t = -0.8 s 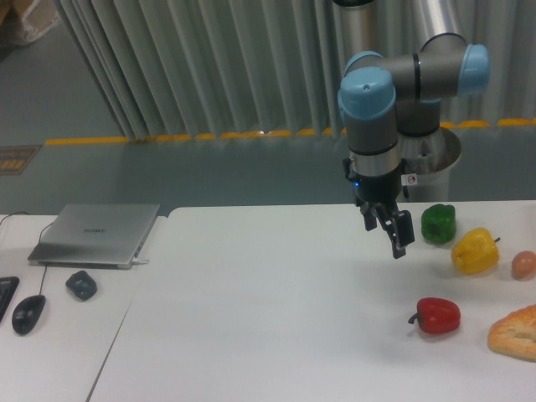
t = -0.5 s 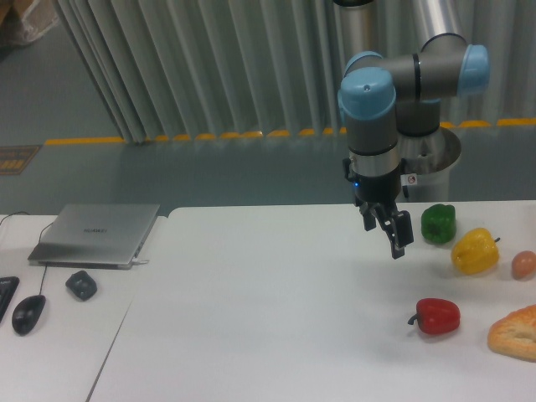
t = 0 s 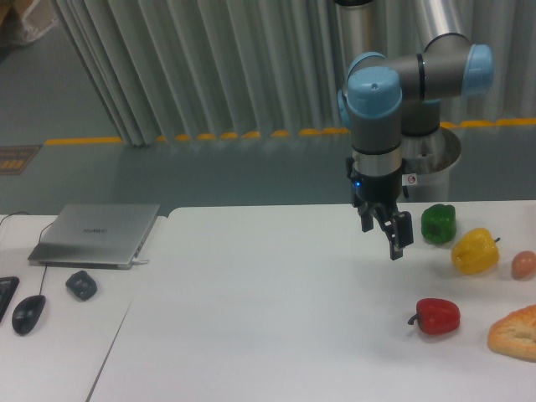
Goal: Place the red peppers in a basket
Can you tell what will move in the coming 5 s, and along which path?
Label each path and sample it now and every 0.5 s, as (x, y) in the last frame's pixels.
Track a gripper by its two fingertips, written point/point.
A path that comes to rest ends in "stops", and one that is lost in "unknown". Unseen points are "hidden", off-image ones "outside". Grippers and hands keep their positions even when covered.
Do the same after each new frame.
red bell pepper: (437, 316) (437, 316) (437, 316) (437, 316) (437, 317) (438, 318) (438, 320) (438, 315) (444, 286) (478, 252) (534, 233)
gripper: (395, 255)/(368, 231) (407, 248)/(378, 224) (426, 267)/(393, 244) (420, 300)/(407, 265) (445, 318)/(430, 282) (455, 336)/(440, 298) (453, 330)/(443, 306) (451, 326)/(444, 310) (448, 284)/(441, 270) (488, 256)/(480, 241) outside

